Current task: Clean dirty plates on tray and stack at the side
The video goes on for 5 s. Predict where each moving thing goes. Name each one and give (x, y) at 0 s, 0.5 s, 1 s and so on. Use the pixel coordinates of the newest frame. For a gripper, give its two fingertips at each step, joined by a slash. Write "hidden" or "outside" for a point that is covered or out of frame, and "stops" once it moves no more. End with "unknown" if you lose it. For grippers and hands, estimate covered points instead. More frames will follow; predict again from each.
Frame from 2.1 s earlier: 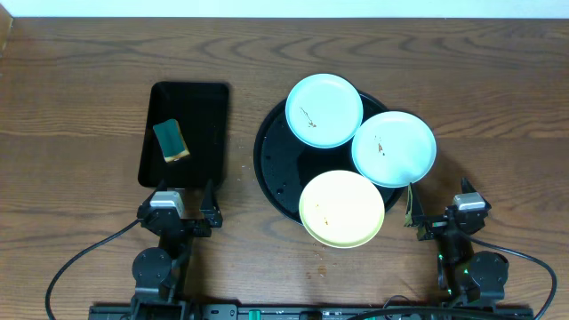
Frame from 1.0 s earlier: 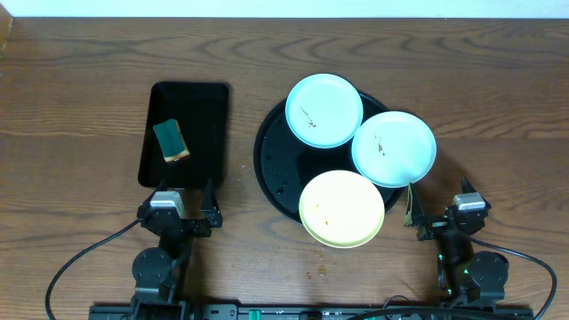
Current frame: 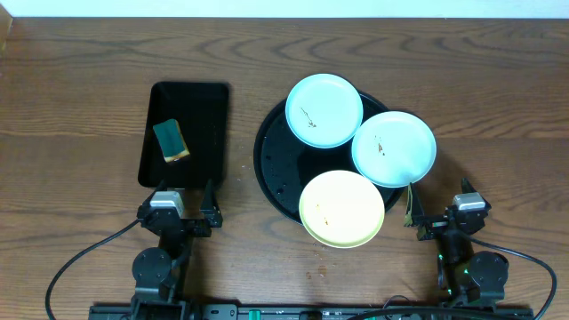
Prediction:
yellow plate: (341, 209) (341, 209) (341, 209) (341, 209) (341, 209) (340, 209) (339, 208) (339, 203) (338, 192) (337, 182) (333, 183)
robot's left gripper: (166, 182)/(209, 182) (166, 182)/(209, 181) (158, 183)/(204, 183) (133, 155)/(193, 164) (145, 162)/(200, 168) (159, 175)/(205, 171) (162, 178)/(208, 173) (162, 181)/(208, 176) (162, 181)/(208, 177) (158, 178)/(204, 172) (153, 180)/(198, 172)
robot's right gripper: (412, 184)/(460, 179) (412, 184)/(460, 179) (411, 184)/(460, 179) (412, 188)/(461, 179) (396, 185)/(430, 184) (381, 202)/(401, 204) (377, 208)/(387, 209) (375, 216)/(381, 216) (374, 197)/(374, 197) (377, 173)/(377, 173) (371, 174)/(371, 174)

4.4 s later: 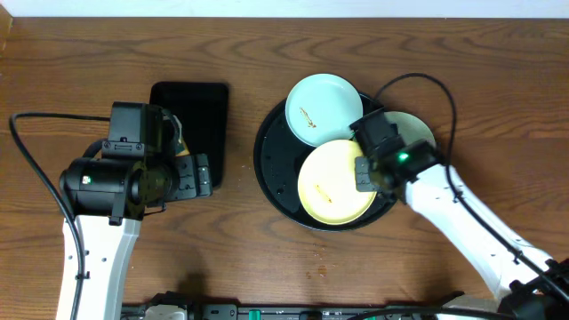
yellow plate: (338, 182) (333, 183) (329, 184) (324, 186) (323, 187) (323, 187) (324, 187) (325, 188) (327, 186) (328, 179) (330, 172)
robot's right gripper: (377, 173)/(377, 173) (375, 170)/(375, 170) (366, 190)/(366, 190) (357, 196)/(373, 201) (370, 183)/(381, 184) (358, 181)/(366, 182) (354, 188)/(363, 188) (361, 184)/(372, 184) (363, 189)/(368, 189) (361, 185)/(366, 185) (367, 169)/(367, 169)

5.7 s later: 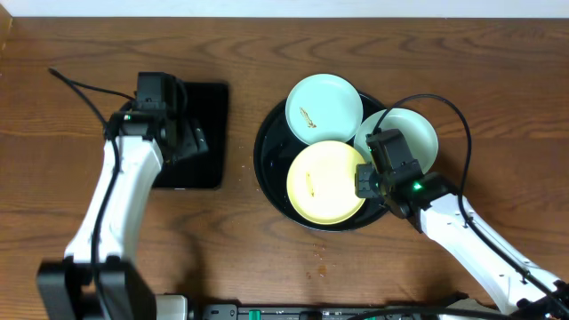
green and yellow sponge: hidden (173, 141) (183, 146) (195, 159) (195, 155) (192, 156) (190, 153) (179, 124) (165, 90) (169, 106) (180, 121)
robot's left gripper: (150, 152)/(190, 141) (163, 149)/(187, 141) (180, 150)/(192, 147) (171, 144)/(203, 138) (190, 145)/(195, 144) (190, 160)/(194, 159) (185, 156)/(199, 153) (175, 115)/(177, 115) (164, 100)/(166, 99) (166, 108)/(168, 108) (171, 129)/(173, 128)
robot's right gripper: (367, 173)/(367, 173) (367, 174)/(367, 174) (367, 174)/(367, 174) (367, 174)/(367, 174) (367, 174)/(367, 174) (367, 174)/(367, 174) (367, 174)/(367, 174) (368, 173)/(368, 173) (368, 173)/(368, 173) (368, 174)/(368, 174) (362, 184)/(362, 184)

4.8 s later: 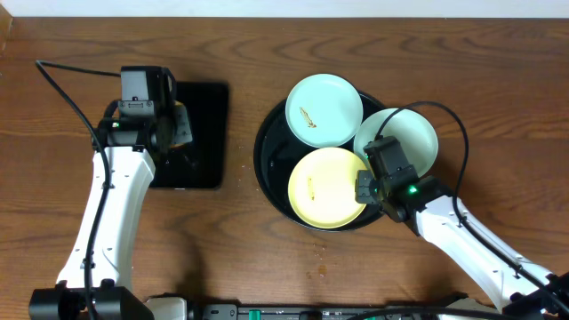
green and yellow sponge: (174, 123) (188, 117) (197, 112) (233, 135) (269, 157) (300, 176) (311, 180) (329, 185) (251, 170) (178, 158) (177, 159)
robot's left gripper: (169, 124)/(171, 124) (189, 122)/(191, 122) (196, 113)/(198, 113) (233, 136)/(235, 136) (294, 161)/(296, 161) (298, 175)/(300, 176) (308, 182)/(309, 183) (341, 202)/(343, 202) (242, 129)/(243, 129) (167, 155)/(169, 155) (170, 159)/(172, 159)
robot's right gripper: (368, 181)/(368, 181) (357, 180)/(357, 180) (357, 179)/(357, 179) (359, 179)/(359, 179) (360, 179)/(360, 179) (360, 179)/(360, 179) (361, 180)/(361, 180) (361, 180)/(361, 180) (361, 180)/(361, 180) (372, 151)/(372, 151) (363, 176)/(375, 175)

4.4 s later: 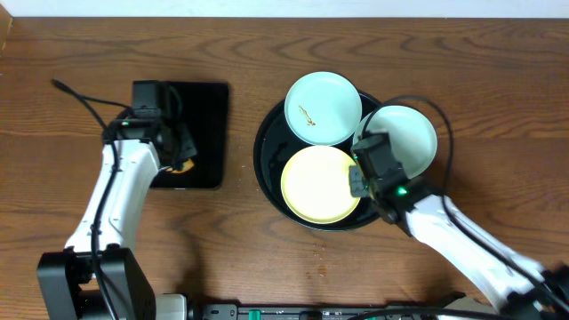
yellow plate: (321, 184) (321, 184) (321, 184) (321, 184) (324, 180) (337, 160) (345, 143) (341, 144) (332, 145) (329, 146) (366, 130)
robot's left gripper: (173, 153)/(174, 153) (170, 159)/(172, 158) (171, 159)/(173, 158) (176, 159)/(179, 158) (162, 163)/(194, 152) stops
robot's right gripper: (367, 163)/(367, 163) (368, 172)/(380, 170) (358, 182)/(368, 182) (357, 182)/(363, 182) (358, 181)/(358, 181) (388, 129)/(388, 129) (374, 134)/(374, 134) (364, 139)/(364, 139) (357, 142)/(357, 142) (367, 134)/(367, 134) (387, 126)/(387, 126)

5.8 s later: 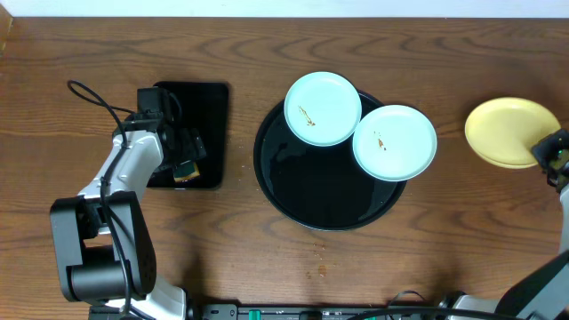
yellow plate: (513, 132) (505, 156) stops
robot's right gripper: (556, 155)/(556, 155) (540, 142)/(556, 163) (427, 130)/(449, 141) (366, 147)/(391, 149) (342, 178)/(367, 175) (335, 181)/(361, 176) (336, 180)/(362, 174) (335, 177)/(364, 171) (331, 174)/(362, 167) (326, 177)/(354, 169) (334, 151)/(362, 144)

